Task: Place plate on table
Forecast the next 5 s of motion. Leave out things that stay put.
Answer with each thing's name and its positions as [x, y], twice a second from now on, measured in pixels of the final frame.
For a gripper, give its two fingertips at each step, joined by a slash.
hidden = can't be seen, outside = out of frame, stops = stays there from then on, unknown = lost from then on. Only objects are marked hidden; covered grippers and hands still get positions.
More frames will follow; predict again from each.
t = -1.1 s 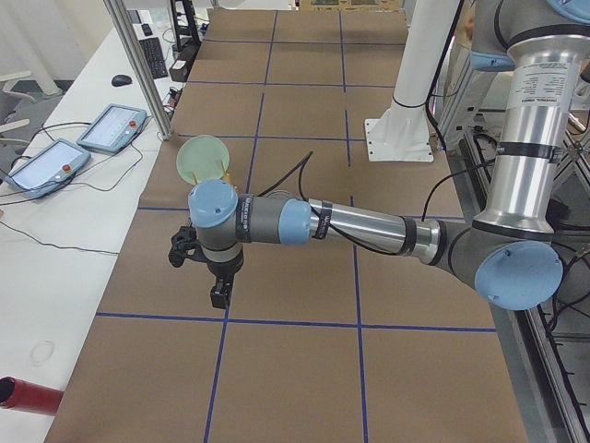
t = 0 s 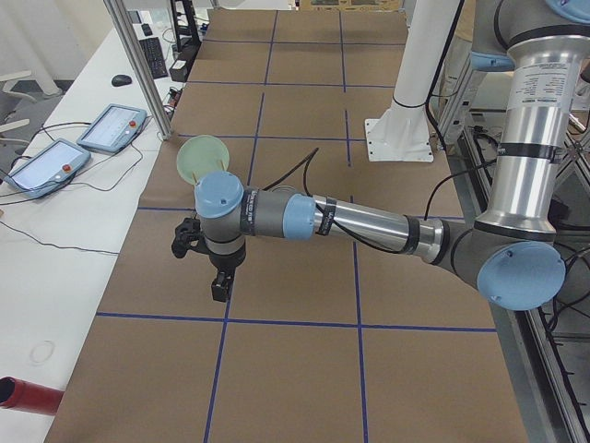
light green plate: [203, 160] [203, 160] [203, 160] [203, 160] [203, 160] [201, 150] [197, 134] [213, 123] [264, 122] [284, 142] [303, 162]
black robot gripper: [219, 301]/[225, 295] [213, 251]/[218, 245] [206, 201]/[212, 195] [201, 160]/[206, 154] [200, 149]/[205, 145] [200, 136]/[203, 132] [198, 118]/[201, 115] [212, 105]/[215, 102] [255, 102]/[257, 98] [278, 125]/[279, 121] [300, 149]/[300, 145]

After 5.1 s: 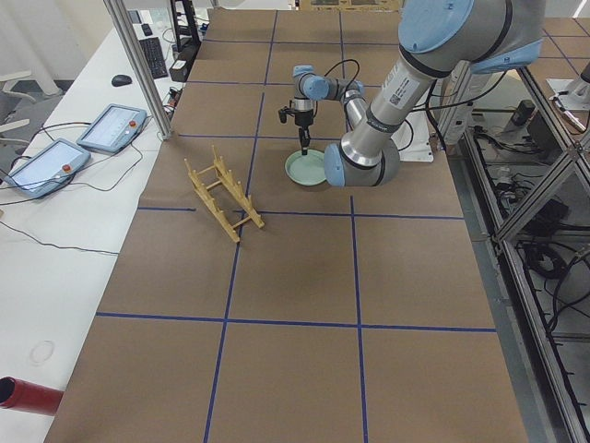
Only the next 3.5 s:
black robot gripper: [305, 155]/[305, 151] [296, 149]/[296, 144] [263, 133]/[265, 129] [245, 196]/[250, 192] [226, 259]/[234, 256] [215, 305]/[225, 302] [220, 310]/[230, 306] [226, 315]/[235, 310]

